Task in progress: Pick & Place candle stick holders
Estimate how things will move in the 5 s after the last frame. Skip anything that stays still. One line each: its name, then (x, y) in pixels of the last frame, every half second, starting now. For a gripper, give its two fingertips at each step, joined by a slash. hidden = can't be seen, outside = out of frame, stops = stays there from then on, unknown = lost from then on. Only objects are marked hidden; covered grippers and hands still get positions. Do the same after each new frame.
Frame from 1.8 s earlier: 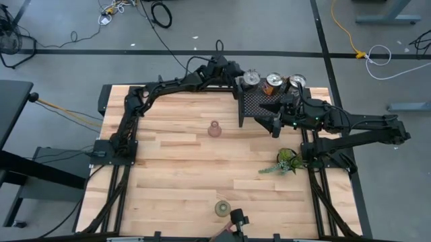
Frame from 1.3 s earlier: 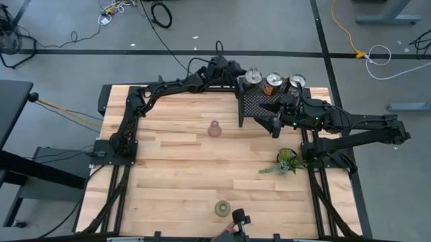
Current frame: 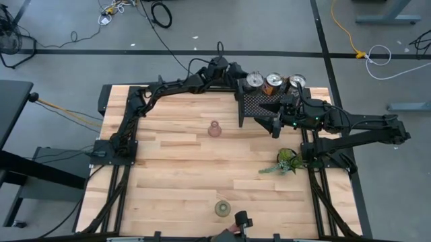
robot's left gripper: (252, 76)/(256, 89) (253, 75)/(256, 88) (252, 71)/(255, 84) (251, 68)/(252, 82) (242, 83)/(246, 100) (210, 115)/(223, 129) (209, 128)/(222, 138) (213, 126)/(225, 135) (208, 125)/(221, 134) (214, 118)/(224, 126) (218, 117)/(227, 125)

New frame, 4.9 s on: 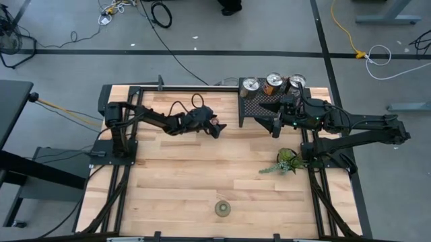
pink glass candle holder: (214, 125) (214, 125) hidden hidden hidden (216, 131) (205, 147) (196, 154) (191, 155) (191, 155) (197, 154)
robot's left gripper: (218, 117)/(227, 126) (220, 119)/(225, 124) (220, 122)/(224, 127) (222, 123)/(226, 127) (227, 120)/(229, 125) (222, 108)/(222, 114) (220, 114)/(220, 118) (212, 129)/(212, 131) (195, 150)/(194, 151) (189, 162)/(188, 163) (182, 152)/(178, 155)
robot's right gripper: (254, 117)/(259, 105) (254, 117)/(259, 105) (254, 117)/(259, 105) (254, 116)/(259, 105) (251, 113)/(254, 102) (239, 135)/(238, 124) (227, 132)/(232, 121) (227, 137)/(232, 126) (229, 138)/(234, 126) (229, 137)/(234, 126) (228, 125)/(237, 119)

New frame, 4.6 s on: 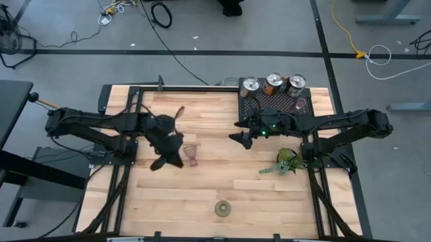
pink glass candle holder: (191, 155) (199, 154) (206, 155) hidden hidden hidden (215, 139) hidden hidden (198, 135) (191, 136)
robot's left gripper: (185, 165)/(184, 167) (185, 151)/(180, 154) (205, 154)/(195, 159) (217, 161)/(207, 163) (215, 166)/(205, 168) (218, 156)/(210, 159) (222, 148)/(214, 151) (226, 137)/(220, 142) (220, 124)/(215, 130) (217, 117)/(212, 123) (204, 132)/(196, 138)
robot's right gripper: (228, 136)/(234, 125) (228, 126)/(237, 119) (229, 126)/(237, 119) (229, 129)/(237, 122) stops

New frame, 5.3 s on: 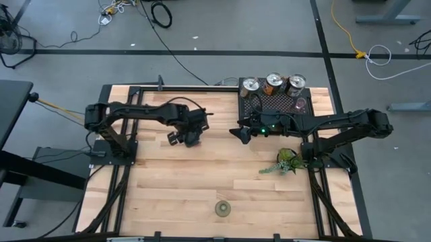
pink glass candle holder: (189, 135) (197, 125) (205, 114) (213, 104) (221, 102) (229, 100) (232, 99) (234, 98) (244, 100) (263, 107) (272, 110)
robot's left gripper: (198, 136)/(190, 140) (203, 138)/(196, 141) (203, 134)/(199, 137) (221, 105)/(219, 111) (224, 89)/(222, 96) (234, 92)/(232, 99) (240, 94)/(238, 102) (240, 92)/(238, 100) (233, 72)/(232, 86) (201, 65)/(200, 78) (196, 74)/(195, 86)
robot's right gripper: (229, 130)/(237, 123) (229, 131)/(237, 124) (229, 132)/(237, 125) (225, 131)/(230, 122) (229, 111)/(231, 100) (226, 105)/(232, 91) (212, 108)/(218, 93) (214, 108)/(219, 96) (227, 107)/(233, 96) (250, 115)/(259, 108) (263, 115)/(272, 113)

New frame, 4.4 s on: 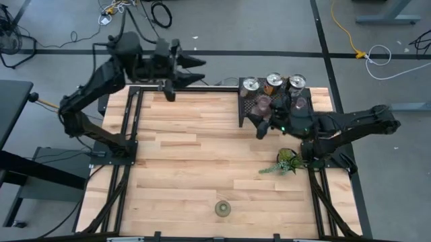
pink glass candle holder: (261, 107) (270, 109) (279, 112) (280, 109) (279, 104) (279, 102) (278, 103) (278, 102) (278, 101) (276, 101) (274, 101)
robot's left gripper: (206, 63)/(206, 75) (195, 73)/(194, 86) (196, 77)/(195, 89) (196, 77)/(195, 89) (196, 77)/(195, 89) (196, 78)/(195, 89) (196, 78)/(195, 89) (196, 78)/(195, 89) (196, 78)/(195, 89) (196, 78)/(195, 89) (195, 81)/(194, 93)
robot's right gripper: (246, 112)/(254, 104) (261, 115)/(270, 113) (267, 112)/(276, 112) (269, 106)/(279, 107) (268, 102)/(278, 102) (270, 99)/(282, 101) (270, 98)/(281, 100) (273, 93)/(281, 95) (272, 91)/(280, 92) (271, 89)/(280, 89) (271, 77)/(282, 76)

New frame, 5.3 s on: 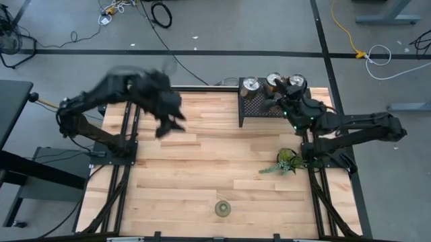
green glass candle holder: (223, 208) (223, 208) (223, 208) (224, 207) (225, 205) (226, 203) (226, 199) (227, 180) (226, 152) (221, 147) (220, 143)
robot's left gripper: (186, 119)/(185, 128) (202, 175)/(202, 182) (206, 201)/(205, 208) (214, 204)/(213, 214) (225, 196)/(225, 208) (230, 198)/(229, 210) (231, 198)/(231, 204) (234, 179)/(234, 186) (227, 143)/(228, 149) (224, 139)/(224, 146) (224, 138)/(224, 145)
robot's right gripper: (264, 83)/(274, 79) (262, 102)/(271, 94) (260, 125)/(265, 117) (257, 131)/(263, 125) (255, 138)/(261, 130) (256, 139)/(262, 131) (256, 139)/(262, 131) (251, 152)/(255, 144) (237, 156)/(238, 145) (225, 154)/(226, 141) (213, 149)/(216, 137)

